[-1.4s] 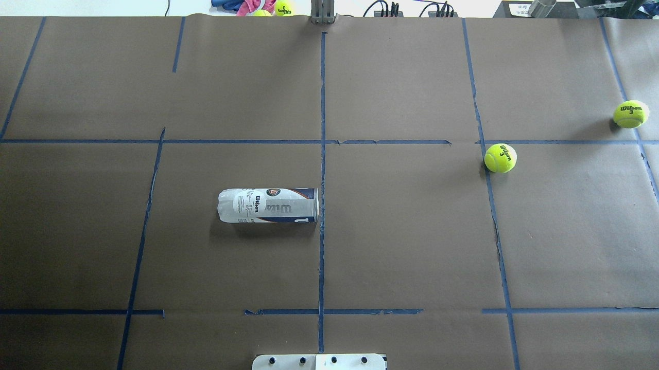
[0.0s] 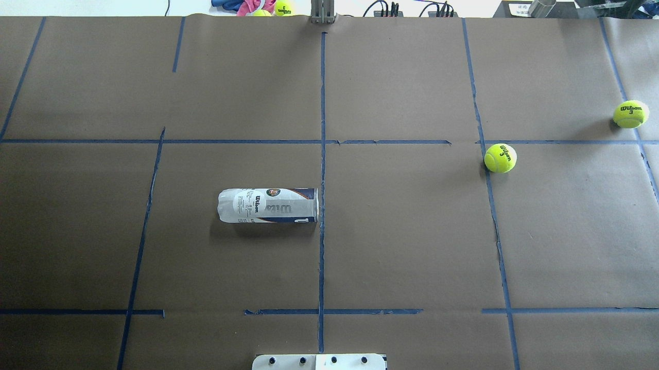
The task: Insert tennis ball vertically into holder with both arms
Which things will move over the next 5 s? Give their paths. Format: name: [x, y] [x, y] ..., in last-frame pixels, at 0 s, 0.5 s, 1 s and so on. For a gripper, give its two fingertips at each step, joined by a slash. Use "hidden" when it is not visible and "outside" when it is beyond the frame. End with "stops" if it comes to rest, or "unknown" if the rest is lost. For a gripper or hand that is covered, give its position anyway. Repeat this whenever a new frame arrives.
robot's left gripper: outside outside outside outside [33, 99]/[58, 121] [162, 124]/[178, 154] [247, 138]/[261, 173] [280, 149]/[287, 188] [291, 160]/[294, 201] [302, 175]/[304, 215] [303, 184]/[305, 223]

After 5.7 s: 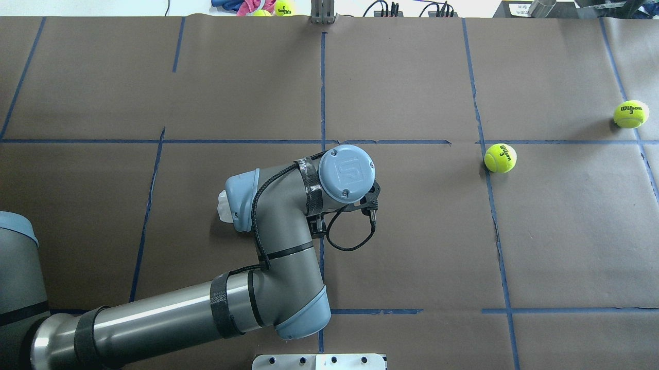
clear tennis ball can: [268, 206] [268, 206] hidden hidden hidden [342, 151] [354, 120] [345, 124] [336, 134] [332, 145] [330, 156]
robot's left gripper: [305, 186]/[308, 225] [305, 185]/[307, 222] [303, 188]/[304, 221] [309, 186]/[310, 215] [338, 154]/[345, 184] [362, 112]/[380, 140] [356, 83]/[381, 107] [343, 93]/[368, 116] [329, 103]/[353, 124] [321, 120]/[345, 141] [318, 139]/[342, 160]
robot's right gripper: outside outside outside outside outside [639, 150]/outside [587, 145]/[623, 138] [551, 128]/[587, 117] [528, 128]/[566, 113] [514, 130]/[551, 116] [504, 132]/[541, 120]

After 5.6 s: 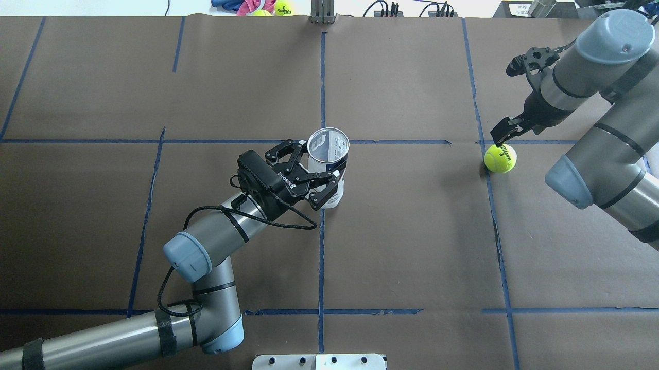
yellow tennis ball: [500, 158] [501, 159] [501, 159] [473, 148] [427, 130] [381, 120] [340, 132] [331, 146] [330, 153] [329, 155] [328, 170]
robot's left gripper: [320, 141]/[344, 161] [320, 140]/[344, 162] [320, 141]/[344, 162] [320, 141]/[344, 162] [318, 141]/[342, 162] [318, 145]/[341, 167] [318, 148]/[342, 170] [318, 149]/[342, 171] [317, 150]/[342, 173] stops
robot's right gripper: [497, 144]/[532, 132] [489, 157]/[522, 145] [485, 167]/[516, 154] [480, 161]/[502, 151] [427, 132]/[453, 128] [359, 119]/[389, 124] [318, 132]/[350, 139] [312, 145]/[344, 151] [311, 152]/[342, 158] stops

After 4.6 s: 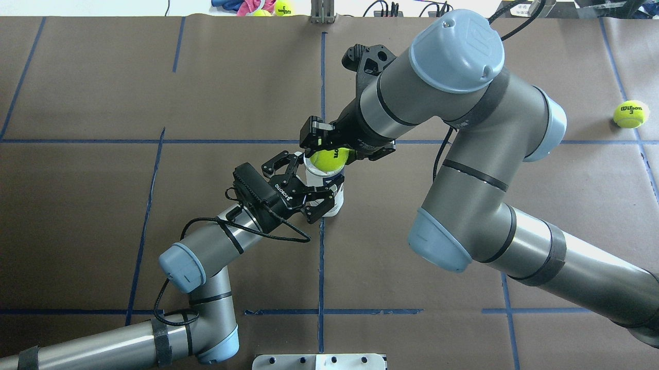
yellow tennis ball: [329, 155] [328, 173] [326, 190] [325, 197] stops
robot's left gripper: [316, 152]/[342, 176] [317, 153]/[343, 177] [316, 154]/[342, 178] [312, 155]/[340, 182] [314, 164]/[343, 193] stops
robot's right gripper: [308, 153]/[343, 159] [306, 152]/[345, 159] [319, 140]/[364, 149] [387, 117]/[429, 126] [421, 106]/[462, 114] [516, 106]/[555, 104] [595, 110]/[633, 101] [617, 114]/[654, 103] [616, 114]/[651, 100] [610, 123]/[643, 107] [614, 125]/[646, 107]

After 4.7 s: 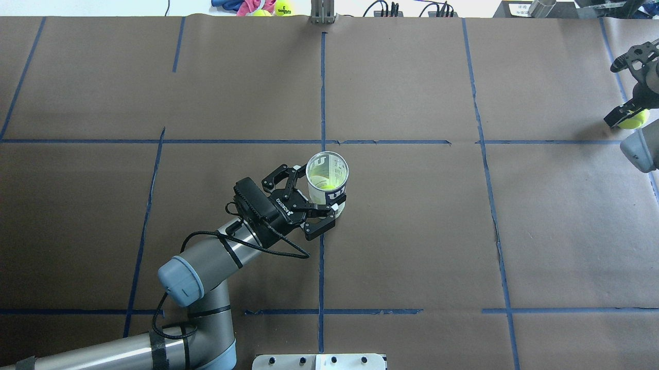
yellow tennis ball: [630, 114] [634, 117] [621, 105] [565, 95] [480, 118] [395, 141] [330, 160] [332, 158] [332, 162] [331, 184] [330, 187]
robot's right gripper: [611, 124]/[644, 107] [619, 124]/[646, 108] [609, 112]/[632, 99] [551, 97]/[575, 91] [447, 113]/[474, 117] [346, 136]/[378, 145] [313, 153]/[346, 162] [316, 151]/[348, 160] [315, 151]/[349, 160] [311, 145]/[357, 158] [332, 124]/[378, 138]

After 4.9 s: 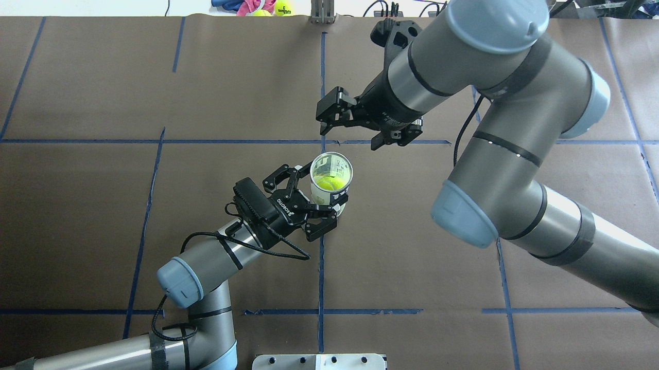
robot's left gripper: [317, 165]/[346, 195] [292, 164]/[321, 195] [269, 159]/[299, 191] [236, 134]/[267, 160] [195, 118]/[227, 134] [158, 100]/[191, 112] [115, 67]/[149, 77] [75, 64]/[110, 73] outside/[28, 70] outside outside
robot's right gripper: [324, 132]/[370, 145] [366, 90]/[411, 107] [422, 62]/[464, 77] [493, 55]/[534, 64] [548, 60]/[587, 64] [593, 75]/[630, 75] [607, 84]/[643, 82] [631, 85]/outside outside outside outside

